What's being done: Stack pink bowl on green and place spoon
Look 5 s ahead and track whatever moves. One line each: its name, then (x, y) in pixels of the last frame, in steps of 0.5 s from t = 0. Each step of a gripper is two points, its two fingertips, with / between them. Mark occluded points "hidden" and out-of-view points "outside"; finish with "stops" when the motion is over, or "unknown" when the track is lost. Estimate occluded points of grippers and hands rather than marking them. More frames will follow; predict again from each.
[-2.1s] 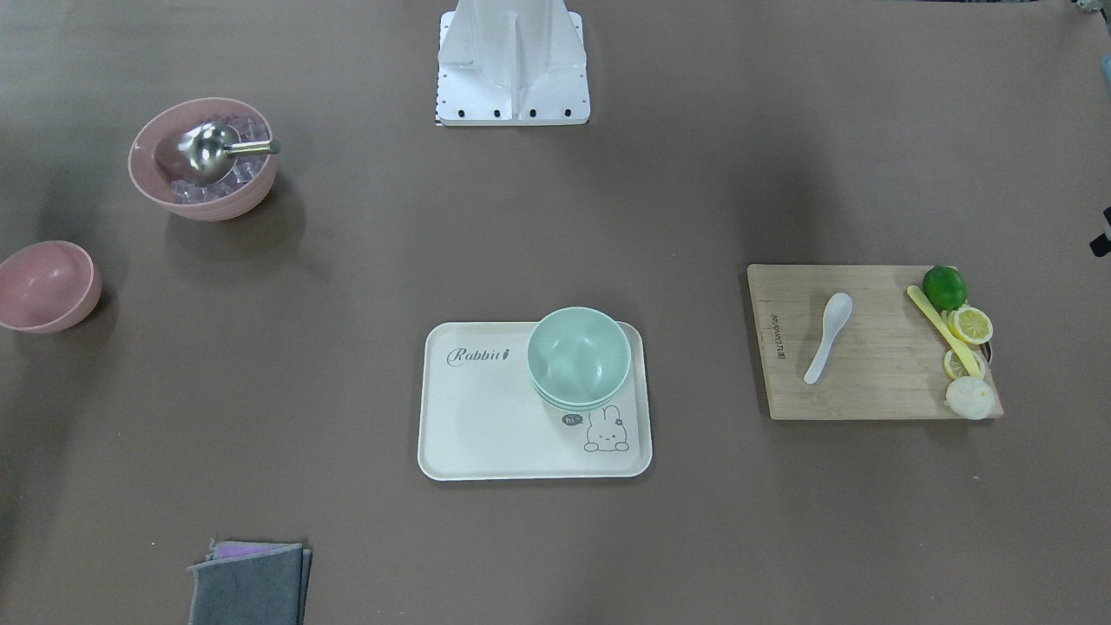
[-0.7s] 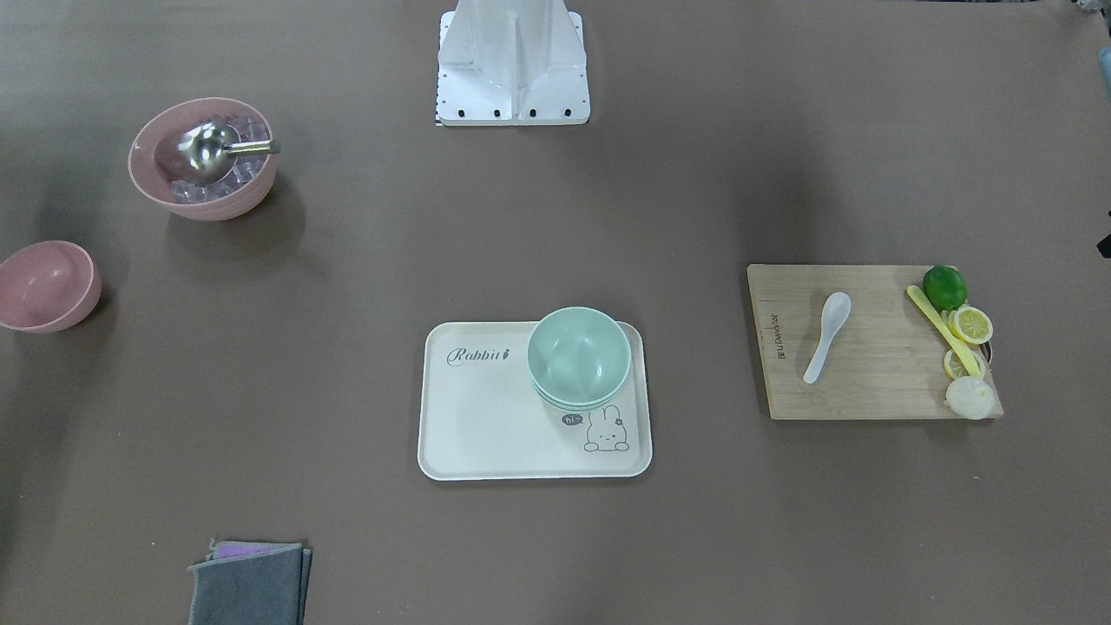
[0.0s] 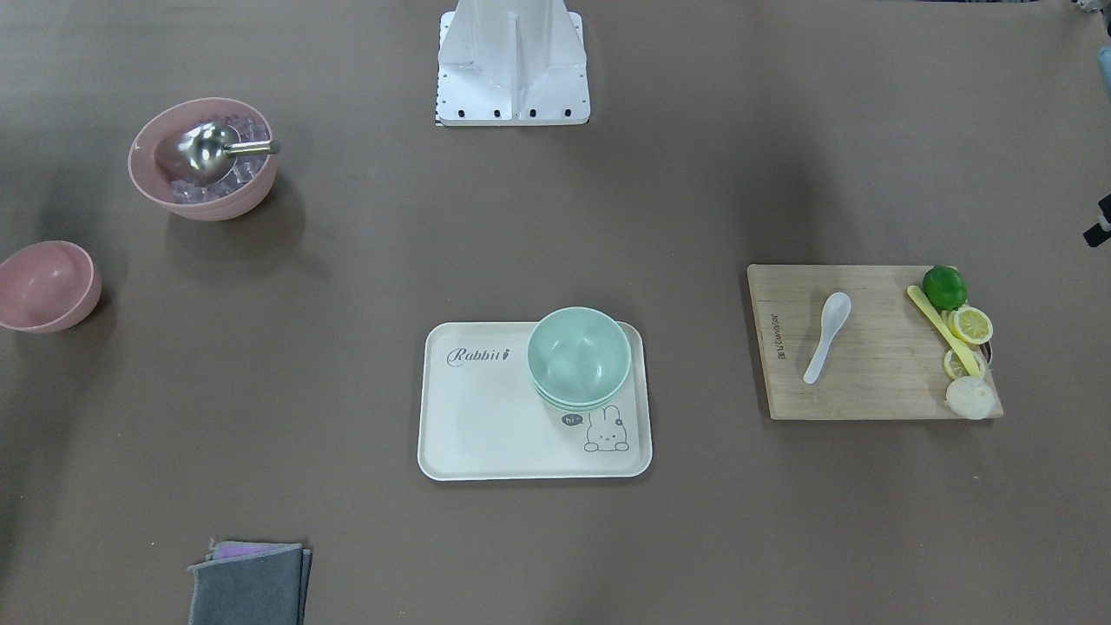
small pink bowl: (47, 286) (47, 286) (47, 286) (47, 286) (47, 286) (85, 313) (179, 338) (373, 345) (514, 333) (592, 331) (583, 341)
robot's left gripper: outside/(1091, 243) outside/(1087, 237) outside/(1087, 238) outside/(1088, 240) outside/(1089, 241) outside/(1069, 245) (1059, 296)/(997, 279) (974, 330)/(919, 310) (936, 344)/(881, 323) (920, 351)/(866, 331) (897, 356)/(846, 336)
robot's right gripper: outside outside (13, 304)/outside (29, 310)/outside (38, 299)/outside (29, 309)/(25, 310) (123, 361)/(120, 362) (384, 338)/(381, 338) (528, 319)/(526, 319) (551, 336)/(548, 336) (545, 336)/(540, 335)

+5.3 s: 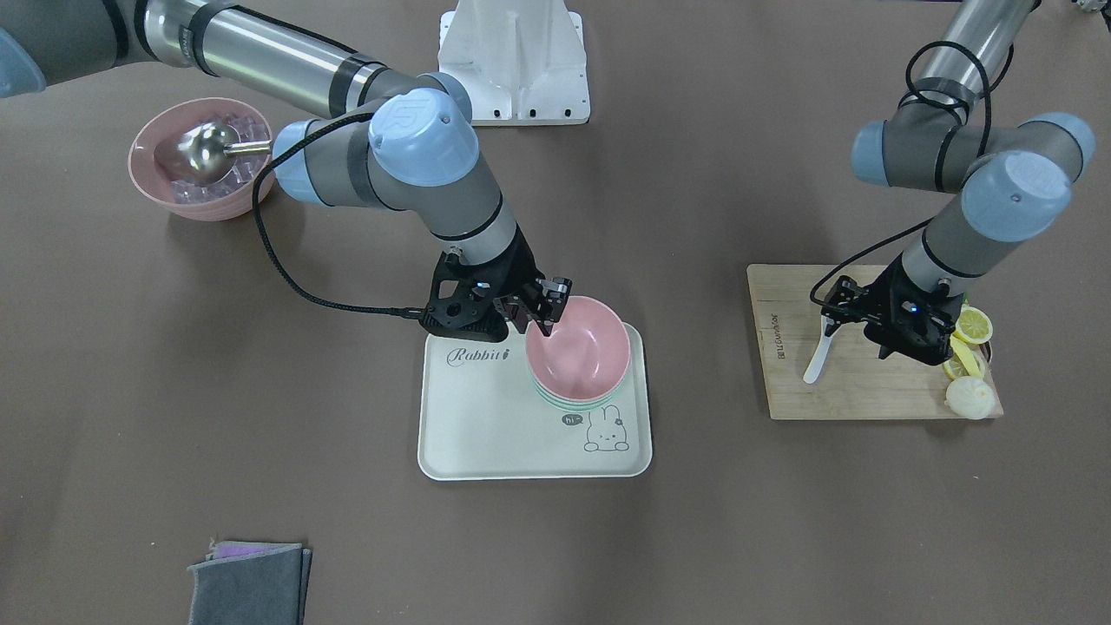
white spoon: (828, 335) (819, 338) (810, 341) (751, 345) (672, 350) (593, 355) (585, 364) (590, 374) stops
robot's left gripper: (874, 353)/(825, 332) (847, 347)/(808, 330) (815, 342)/(808, 339) (770, 350)/(766, 349) (645, 350)/(641, 349) (584, 345)/(580, 344) (576, 362)/(571, 361) (714, 358)/(661, 344) (907, 329)/(844, 310) (1044, 278)/(982, 266) (1096, 247)/(1035, 240)
robot's right gripper: (544, 332)/(517, 330) (527, 334)/(462, 328) (481, 324)/(417, 322) (410, 315)/(347, 316) (251, 332)/(186, 339) (186, 339)/(119, 347) (176, 340)/(108, 349) (147, 343)/(80, 350) (42, 358)/outside outside outside

